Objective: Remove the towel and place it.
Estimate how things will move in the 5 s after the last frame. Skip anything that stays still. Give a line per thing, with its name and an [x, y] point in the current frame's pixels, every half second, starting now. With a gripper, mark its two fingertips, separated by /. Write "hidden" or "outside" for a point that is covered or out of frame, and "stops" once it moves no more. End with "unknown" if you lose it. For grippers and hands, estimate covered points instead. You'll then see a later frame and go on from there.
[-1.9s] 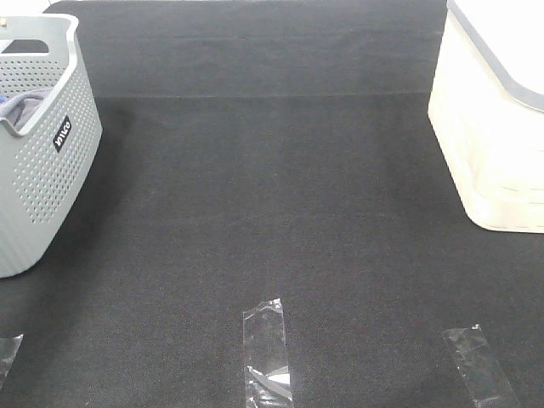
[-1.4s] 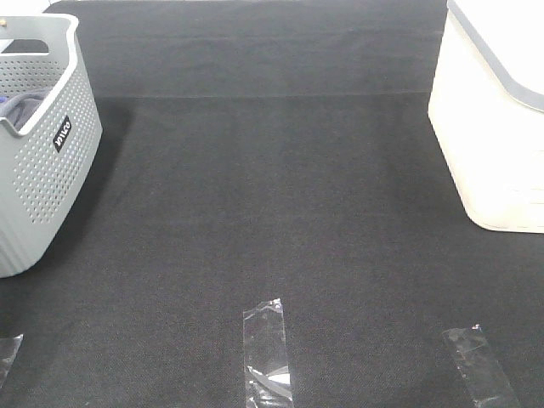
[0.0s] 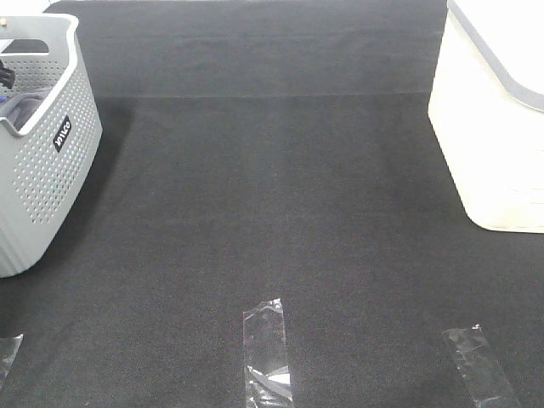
grey towel: [19, 110] [19, 109] [19, 105] [19, 82] [35, 53] [130, 89] [165, 97] [176, 96] [181, 99] [185, 98] [185, 95]
right gripper: outside outside outside outside outside outside outside [391, 124]/[396, 146] [328, 166]/[337, 190] [281, 197]/[291, 218] [270, 190]/[276, 206]

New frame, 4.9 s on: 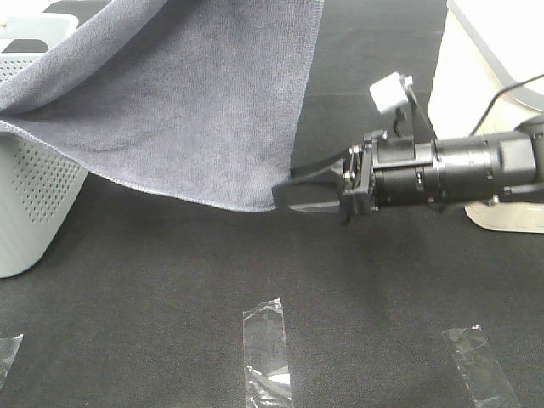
grey towel: [185, 95] [187, 96] [193, 110] [213, 107] [238, 80] [283, 104] [283, 37] [287, 75] [279, 76] [288, 120] [280, 196]
left gripper: outside outside outside outside outside outside outside outside outside [110, 68]/[117, 68] [88, 211]/[96, 211]
right gripper: [273, 190]/[278, 205] [254, 196]/[260, 211] [257, 192]/[260, 204] [296, 161]/[299, 172] [398, 56]/[402, 64] outside outside outside outside [440, 99]/[447, 100] [479, 224]/[486, 225]

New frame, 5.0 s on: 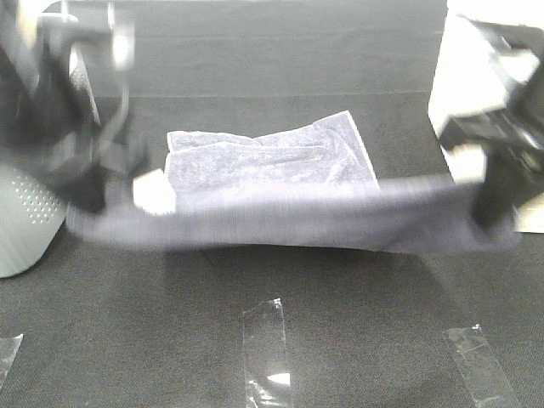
grey towel: [280, 196] [285, 260] [280, 293] stops
left gripper: [88, 211]/[96, 211] outside outside outside outside outside [136, 202]/[173, 210] [120, 130]/[174, 136] [156, 136]/[207, 133] [172, 147]/[221, 144] [172, 150]/[220, 147]
right gripper: [479, 224]/[486, 225] outside outside outside outside outside [444, 168]/[479, 172] [379, 109]/[411, 108] [346, 120]/[372, 117] [335, 149]/[356, 144] [336, 160]/[350, 157]

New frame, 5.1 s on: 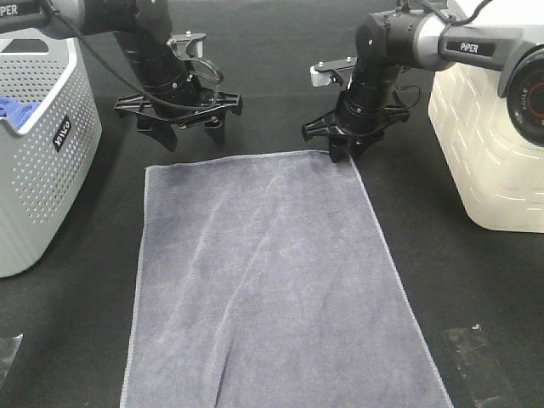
left gripper: [172, 150]/[220, 147] [168, 157]/[216, 156] [163, 163]/[212, 164] [162, 172]/[209, 180] [169, 176]/[206, 199] [180, 167]/[208, 191] [170, 199]/[179, 212] [182, 213]/[199, 225] [192, 220]/[209, 230] [201, 221]/[212, 228] [206, 216]/[211, 221]
right gripper: [337, 161]/[349, 158] [346, 153]/[356, 150] [356, 144]/[363, 143] [363, 139]/[367, 138] stops

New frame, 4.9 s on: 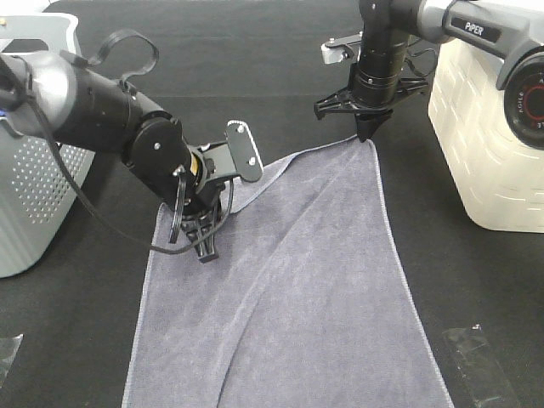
grey towel: [287, 295] [284, 291] [282, 282] [282, 267] [280, 244] [280, 249] [280, 254] [280, 259] stops
left gripper: [208, 222]/[213, 226] [191, 181]/[196, 184] [182, 137]/[187, 140] [184, 92]/[188, 94] [184, 56]/[189, 58] [184, 51]/[192, 53] [183, 46]/[195, 47] [180, 38]/[197, 40] [162, 2]/[193, 6] outside outside
right gripper: [363, 141]/[367, 140] [363, 141]/[368, 140] [363, 132]/[367, 131] [360, 104]/[364, 103] [354, 48]/[359, 48] [352, 60]/[363, 59] [350, 73]/[367, 70] [348, 80]/[372, 76] [339, 25]/[394, 19] [360, 5]/[422, 1] outside

